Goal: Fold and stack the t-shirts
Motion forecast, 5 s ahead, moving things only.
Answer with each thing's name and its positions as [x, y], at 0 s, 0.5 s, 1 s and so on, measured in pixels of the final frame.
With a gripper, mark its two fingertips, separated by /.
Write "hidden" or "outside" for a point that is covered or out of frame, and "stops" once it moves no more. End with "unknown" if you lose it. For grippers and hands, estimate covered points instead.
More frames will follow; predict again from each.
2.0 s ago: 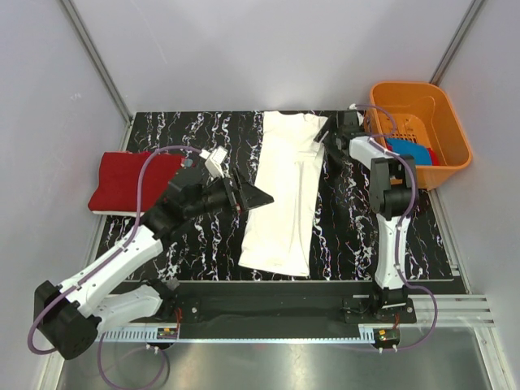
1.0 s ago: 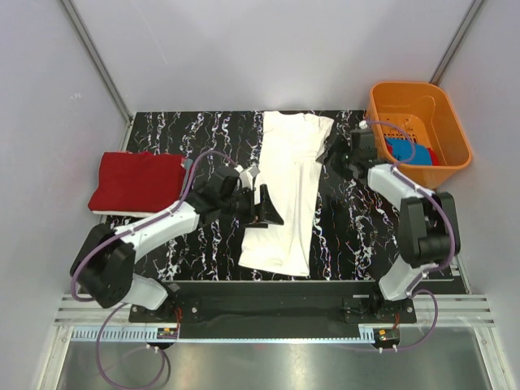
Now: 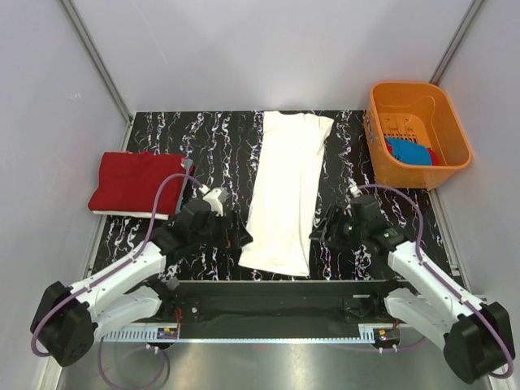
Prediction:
white t-shirt with black print: [286, 193] [286, 193] [286, 193] [288, 198] [289, 192] [290, 179] [291, 172] stops
robot's left gripper: [230, 237]/[252, 238] [229, 256]/[245, 256] [238, 257]/[246, 257] [249, 263]/[249, 263] [257, 262]/[257, 262] [257, 211]/[257, 211] [260, 182]/[260, 182] [256, 169]/[268, 163] [244, 203]/[259, 198] [251, 219]/[263, 215] [259, 219]/[265, 217]
robot's right gripper: [310, 236]/[324, 242] [304, 269]/[315, 274] [304, 268]/[304, 268] [308, 269]/[308, 269] [321, 264]/[321, 264] [328, 211]/[328, 211] [325, 179]/[325, 179] [311, 158]/[326, 165] [319, 195]/[328, 200] [316, 210]/[323, 214] [318, 213]/[318, 213]

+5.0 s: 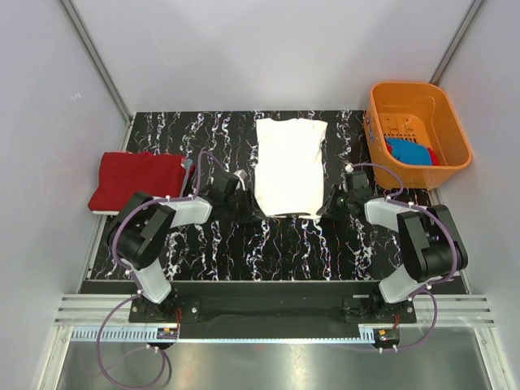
white t-shirt with black print: [290, 168] [290, 168] [290, 168] [290, 168] [287, 170] [280, 179] [279, 190] [280, 200] [282, 210] [283, 213] [283, 201]
robot's left gripper: [259, 219]/[265, 217] [262, 217]/[262, 217] [250, 218]/[262, 215] [259, 214]/[260, 214] [256, 212]/[256, 212] [247, 224]/[247, 224] [249, 235]/[249, 235] [249, 243]/[249, 243] [261, 265]/[261, 265] [266, 262]/[266, 262] [256, 217]/[256, 217]
robot's right gripper: [318, 213]/[318, 213] [318, 213]/[318, 213] [319, 212]/[319, 212] [319, 212]/[319, 212] [318, 212]/[318, 212] [314, 215]/[314, 215] [317, 226]/[317, 226] [321, 233]/[321, 233] [325, 238]/[325, 238] [329, 234]/[329, 234] [322, 194]/[322, 194]

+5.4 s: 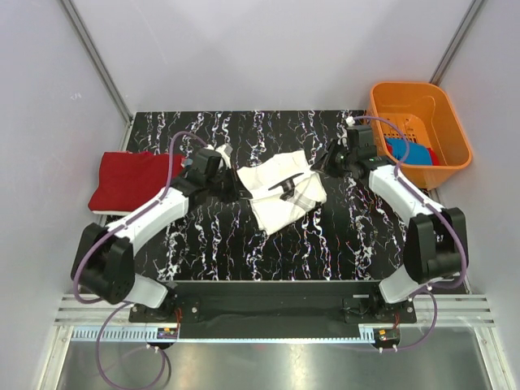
white t-shirt with black print: [283, 191] [278, 182] [274, 175] [275, 177] [283, 192] [284, 193] [284, 193] [290, 191] stops
robot's left gripper: [251, 196]/[251, 196] [240, 170]/[242, 169] [225, 180]/[241, 169] [227, 184]/[242, 174] [227, 185]/[243, 177] [240, 172]/[253, 166] [249, 167]/[260, 162] [259, 163]/[259, 163] [260, 162]/[263, 160] [228, 163]/[250, 158] [172, 177]/[199, 175]
robot's right gripper: [313, 168]/[313, 168] [292, 134]/[297, 137] [297, 149]/[309, 154] [309, 180]/[315, 183] [307, 211]/[312, 213] [309, 172]/[321, 176] [311, 168]/[316, 170] [322, 166]/[322, 166] [321, 168]/[327, 173] [323, 171]/[338, 184] [319, 187]/[335, 199]

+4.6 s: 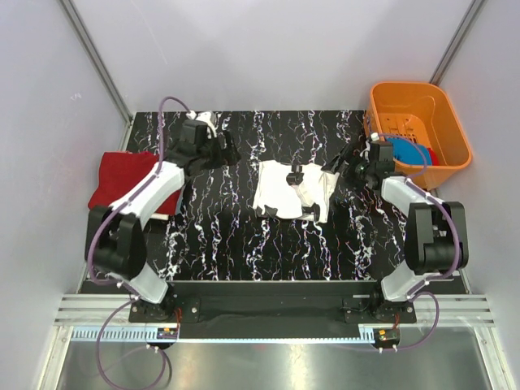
white t-shirt with black print: [293, 191] [293, 191] [293, 191] [293, 191] [293, 191] [293, 191] [293, 191] [292, 190] [290, 189] [286, 194] [280, 201]
stack of folded shirts with a red shirt: [140, 184] [140, 184] [140, 184] [156, 184] [175, 184] stops
robot's left gripper: [216, 162]/[239, 157] [170, 181]/[195, 181] [171, 186]/[175, 187] [190, 184]/[191, 184] [214, 179]/[233, 184] [225, 162]/[252, 161] [250, 168]/[273, 167] [252, 172]/[272, 169] [259, 172]/[270, 169] [268, 167]/[268, 167] [252, 176]/[252, 176]
robot's right gripper: [323, 169]/[338, 182] [318, 189]/[335, 200] [317, 188]/[333, 198] [317, 189]/[332, 199] [320, 190]/[337, 201] [320, 175]/[337, 186] [321, 170]/[335, 179] [317, 168]/[325, 174] [318, 173]/[318, 173] [318, 174]/[318, 174] [310, 179]/[310, 179]

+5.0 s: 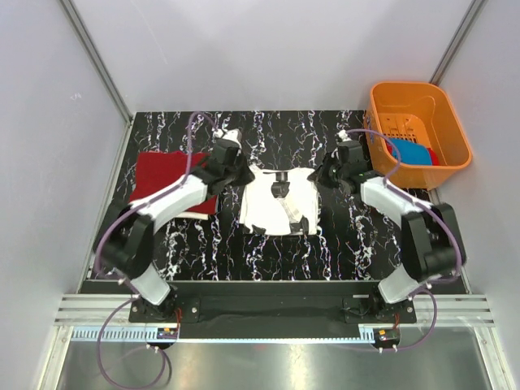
white t-shirt with black print: [279, 202] [237, 209] [186, 197] [158, 187] [159, 182] [162, 180] [167, 179] [168, 179] [169, 179] [175, 180] [176, 180]
robot's left gripper: [252, 176]/[252, 176] [211, 193]/[211, 193] [149, 178]/[149, 178] [119, 165]/[119, 165] [123, 156]/[123, 156] [131, 158]/[147, 143] [128, 157]/[146, 142] [143, 165]/[163, 152] [140, 165]/[161, 152] [140, 167]/[161, 155] [146, 174]/[166, 162]
robot's right gripper: [310, 179]/[310, 179] [276, 192]/[276, 192] [216, 183]/[216, 183] [191, 173]/[191, 173] [187, 158]/[187, 158] [199, 148]/[216, 147] [199, 170]/[215, 168] [193, 174]/[209, 176] [198, 178]/[198, 178] [208, 179]/[208, 179] [210, 177]/[219, 178]

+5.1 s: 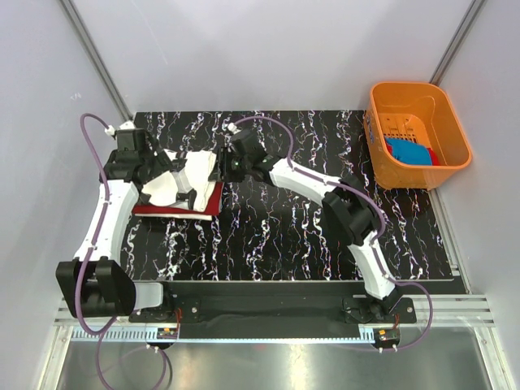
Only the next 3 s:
robot's left gripper: [146, 176]/[166, 164] [140, 185]/[156, 170] [147, 192]/[161, 178] [137, 175]/[153, 160] [166, 168]/[190, 156] [227, 188]/[253, 189] [226, 196]/[252, 199]
robot's right gripper: [210, 180]/[218, 180] [189, 191]/[189, 191] [199, 202]/[199, 202] [207, 175]/[212, 175] [227, 173]/[247, 173] [299, 185]/[324, 187] [317, 201]/[341, 205]

